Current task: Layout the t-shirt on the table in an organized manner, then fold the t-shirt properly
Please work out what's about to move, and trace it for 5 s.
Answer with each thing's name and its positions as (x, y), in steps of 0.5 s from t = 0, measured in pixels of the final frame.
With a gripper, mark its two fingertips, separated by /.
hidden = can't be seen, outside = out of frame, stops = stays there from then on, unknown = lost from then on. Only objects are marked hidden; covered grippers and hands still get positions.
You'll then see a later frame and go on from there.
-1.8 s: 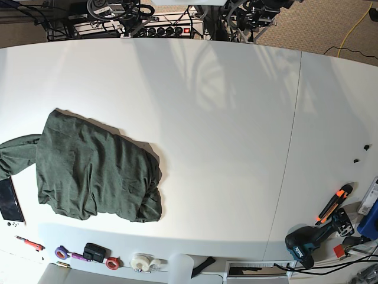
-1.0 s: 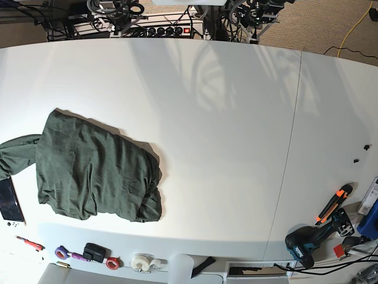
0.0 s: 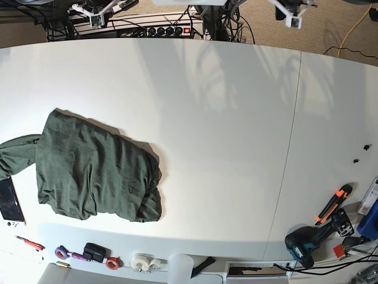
robot's left gripper: (281, 20)/(281, 20) (275, 12)/(275, 12) (253, 40)/(253, 40) (258, 104)/(258, 104) (238, 142)/(238, 142) (187, 168)/(187, 168) (199, 162)/(194, 158) (200, 158)/(195, 154) stops
robot's right gripper: (105, 21)/(105, 21) (92, 8)/(91, 8) (71, 36)/(71, 36) (49, 87)/(48, 87) (30, 141)/(30, 141) (52, 155)/(38, 149) (47, 194)/(35, 185) (37, 175)/(26, 166) (41, 161)/(40, 160) (31, 175)/(30, 175) (30, 165)/(29, 165)

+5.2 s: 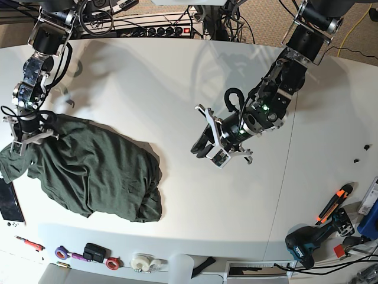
robot's right gripper: (37, 150)/(32, 148) (32, 172)/(20, 165) (49, 173)/(39, 165) (35, 168)/(35, 168) (56, 167)/(56, 167) (46, 150)/(36, 147) (67, 161)/(57, 155) (67, 164)/(57, 157) (63, 174)/(47, 163) (69, 176)/(54, 163) (71, 177)/(69, 176)

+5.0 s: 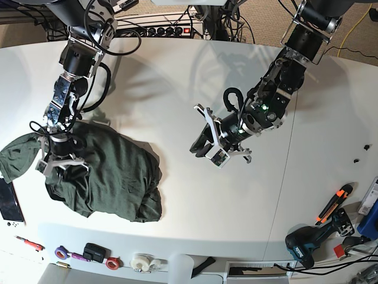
dark green t-shirt: (96, 170) (97, 169) (106, 159) (125, 130) (125, 130) (125, 130) (125, 130) (131, 134) (144, 144) (150, 156) (151, 158)
robot's left gripper: (199, 157)/(195, 153) (202, 158)/(198, 154) (249, 192)/(244, 189) (250, 188)/(245, 185) (202, 172)/(198, 168) (160, 128)/(154, 117) (148, 160)/(135, 147) (156, 161)/(155, 160) (250, 201)/(249, 200) (306, 213)/(289, 210) (221, 175)/(210, 167)
robot's right gripper: (71, 177)/(69, 176) (86, 164)/(84, 165) (150, 112)/(148, 113) (193, 78)/(182, 91) (104, 160)/(100, 160) (102, 153)/(102, 153) (102, 150)/(101, 150) (96, 144)/(96, 144) (86, 139)/(86, 139) stops

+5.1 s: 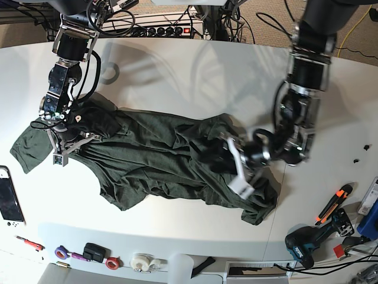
robot's left gripper: (213, 170)/(202, 162) (200, 152)/(188, 139) (206, 159)/(199, 154) (197, 166)/(186, 159) (201, 166)/(187, 158) (195, 159)/(194, 158) (232, 155)/(231, 155) (277, 161)/(276, 161) (301, 169)/(283, 161) (286, 128)/(271, 119) (283, 133)/(270, 128)
robot's right gripper: (84, 139)/(84, 139) (84, 138)/(84, 138) (79, 137)/(78, 137) (78, 137)/(78, 137) (78, 136)/(78, 136) (78, 136)/(78, 136) (71, 134)/(71, 134) stops

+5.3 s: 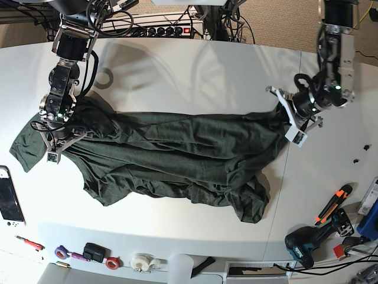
dark green t-shirt: (154, 153) (155, 151) (151, 147) (151, 147) (150, 147) stops
robot's left gripper: (272, 126)/(272, 125) (290, 109)/(290, 108) (303, 116)/(302, 115) (302, 121)/(301, 121) (306, 125)/(298, 119) (298, 125)/(291, 119) (298, 125)/(290, 119) (298, 125)/(290, 119) (304, 152)/(296, 146) stops
robot's right gripper: (70, 133)/(70, 133) (66, 132)/(66, 132) (52, 125)/(51, 125) (45, 149)/(31, 145) (17, 143)/(6, 133) (20, 138)/(13, 126) (21, 135)/(20, 134) (4, 120)/(4, 120) (28, 112)/(28, 112) (18, 106)/(10, 99) (29, 107)/(28, 107)

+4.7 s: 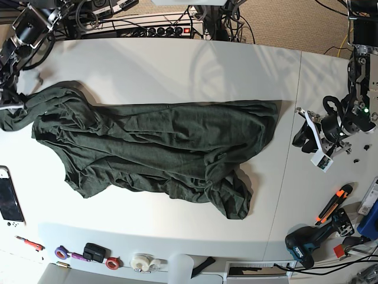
dark green t-shirt: (151, 144) (151, 144) (153, 144) (157, 143) (160, 140) stops
robot's left gripper: (304, 152)/(296, 147) (308, 153)/(299, 148) (310, 169)/(302, 163) (318, 195)/(308, 190) (319, 196)/(310, 191) (295, 169)/(287, 163) (316, 205)/(307, 200) (320, 201)/(311, 197) (312, 192)/(303, 188) (285, 123)/(271, 119) (266, 119)/(253, 115)
robot's right gripper: (24, 111)/(16, 104) (18, 101)/(18, 101) (60, 91)/(59, 92) (141, 85)/(141, 85) (175, 64)/(169, 73) (99, 113)/(91, 114) (39, 112)/(34, 105) (25, 129)/(22, 119) (52, 134)/(52, 133) (55, 133)/(55, 133) (55, 133)/(55, 132)

